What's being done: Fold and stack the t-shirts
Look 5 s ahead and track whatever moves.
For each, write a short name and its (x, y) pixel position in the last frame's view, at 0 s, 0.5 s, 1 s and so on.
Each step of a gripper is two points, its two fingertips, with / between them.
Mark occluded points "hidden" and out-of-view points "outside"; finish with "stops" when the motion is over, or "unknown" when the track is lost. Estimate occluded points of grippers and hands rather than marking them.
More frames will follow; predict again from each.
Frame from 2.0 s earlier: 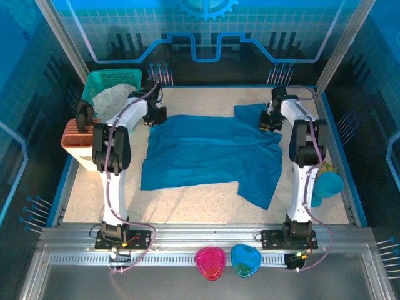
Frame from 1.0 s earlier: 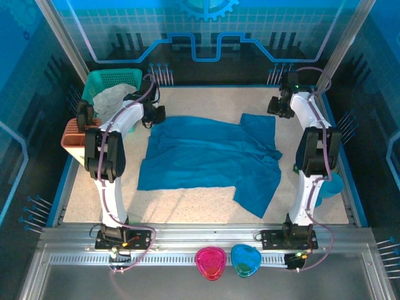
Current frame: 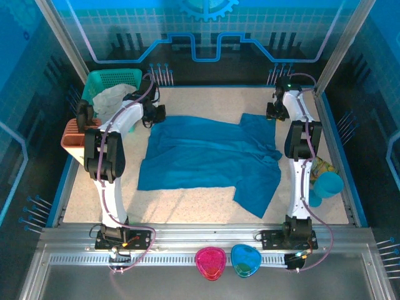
teal t-shirt: (216, 158) (216, 157) (219, 159) (221, 160) (224, 161) (223, 156) (223, 152) (223, 147) (222, 152) (222, 157) (222, 159)
robot's left gripper: (160, 119)/(160, 119) (161, 118)/(161, 118) (129, 76)/(130, 76) (69, 108)/(69, 108) (100, 80)/(100, 80) (157, 85)/(157, 85) (167, 95)/(167, 95) (159, 100)/(159, 100) (155, 103)/(155, 103) (161, 120)/(161, 120) (153, 126)/(161, 125)
robot's right gripper: (269, 119)/(275, 120) (271, 121)/(272, 121) (323, 67)/(323, 67) (395, 108)/(395, 108) (371, 58)/(371, 58) (278, 63)/(278, 63) (268, 86)/(268, 86) (274, 88)/(274, 88) (279, 111)/(279, 111) (280, 127)/(281, 127) (279, 145)/(280, 145)

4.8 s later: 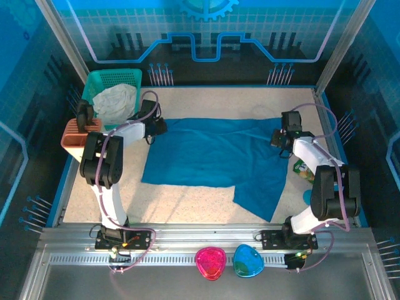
robot's left gripper: (159, 128)/(162, 128) (147, 118)/(158, 116) (166, 118)/(166, 118) (167, 132)/(167, 132) (164, 124)/(164, 124) (165, 119)/(166, 119) (171, 130)/(172, 130) (170, 136)/(170, 136) (173, 133)/(173, 133) (171, 130)/(172, 130) (167, 131)/(169, 131)
robot's right gripper: (280, 140)/(280, 140) (271, 149)/(279, 152) (277, 125)/(280, 126) (273, 128)/(275, 129) (277, 128)/(278, 128) (267, 121)/(274, 125) (254, 126)/(261, 129) (254, 128)/(261, 131) (256, 129)/(259, 130) (256, 131)/(256, 131) (241, 142)/(245, 144)

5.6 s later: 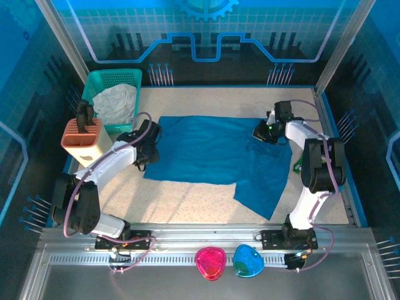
teal t-shirt: (224, 156) (224, 156) (223, 157) (223, 157) (219, 158) (220, 158) (220, 158) (220, 157) (220, 156) (218, 149) (217, 144)
robot's left gripper: (142, 159)/(151, 158) (133, 172)/(146, 167) (140, 180)/(150, 174) (142, 180)/(148, 177) (144, 178)/(145, 177) (150, 169)/(151, 169) (152, 166)/(153, 166) (152, 164)/(152, 164) (151, 164)/(151, 164) (148, 158)/(148, 158) (145, 151)/(146, 151)
robot's right gripper: (253, 135)/(255, 136) (249, 148)/(250, 149) (255, 132)/(257, 133) (251, 135)/(255, 134) (255, 167)/(264, 149) (270, 218)/(265, 203) (267, 220)/(262, 208) (263, 220)/(259, 211) (256, 206)/(256, 206) (260, 162)/(260, 162) (261, 131)/(261, 131)

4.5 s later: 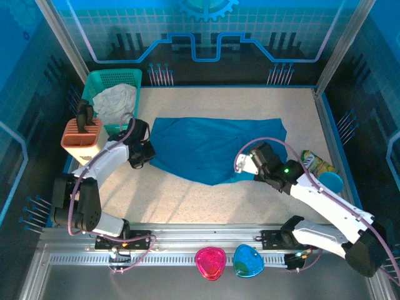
teal t-shirt: (218, 149) (217, 144) (217, 142) (217, 142) (217, 142) (217, 142) (217, 142) (217, 142) (217, 141) (216, 146) (220, 155)
robot's left gripper: (148, 158)/(148, 158) (145, 151)/(146, 150) (146, 148)/(149, 147) (137, 151)/(154, 143) (144, 141)/(145, 141) (157, 148)/(157, 148) (161, 127)/(164, 126) (167, 127)/(167, 127) (162, 140)/(162, 140) (177, 172)/(177, 172) (197, 193)/(198, 193)
robot's right gripper: (261, 161)/(261, 161) (261, 131)/(261, 131) (258, 128)/(258, 128) (261, 124)/(268, 117) (270, 113)/(284, 112) (267, 139)/(279, 141) (260, 149)/(262, 150) (259, 157)/(259, 157) (263, 144)/(263, 144) (253, 120)/(254, 120) (238, 114)/(238, 114)

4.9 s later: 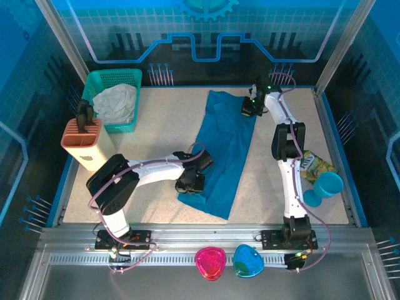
robot's left gripper: (194, 191)/(194, 191) (204, 174)/(208, 174) (188, 159)/(194, 158) (191, 175)/(196, 174) (197, 175)/(202, 174) (190, 170)/(195, 170) (188, 165)/(198, 165) (184, 116)/(205, 133) (192, 177)/(189, 197) (190, 198)/(182, 214) (192, 199)/(184, 213)
robot's right gripper: (241, 114)/(242, 114) (231, 108)/(231, 108) (247, 121)/(247, 121) (240, 136)/(240, 136) (234, 124)/(234, 124) (235, 128)/(235, 128) (236, 113)/(238, 113) (241, 154)/(252, 135) (239, 206)/(238, 188) (237, 217)/(235, 200) (234, 217)/(232, 202)

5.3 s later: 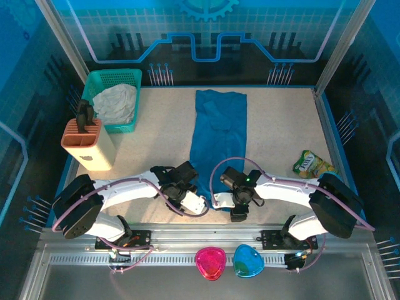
teal t-shirt: (217, 151) (217, 151) (217, 152) (218, 144) (219, 136) (219, 133) stops
robot's left gripper: (193, 195)/(184, 210) (190, 196)/(183, 208) (189, 198)/(189, 198) (199, 177)/(199, 178) (204, 140)/(204, 140) (204, 129)/(204, 129) (203, 120)/(204, 131) (198, 102)/(205, 118) (189, 109)/(202, 129) (191, 144)/(194, 168) (194, 150)/(191, 173)
robot's right gripper: (233, 217)/(231, 203) (232, 216)/(231, 203) (233, 210)/(233, 210) (234, 188)/(234, 188) (238, 143)/(238, 143) (241, 139)/(241, 138) (237, 140)/(241, 134) (239, 126)/(246, 117) (242, 145)/(250, 132) (234, 172)/(235, 158) (235, 172)/(235, 157)

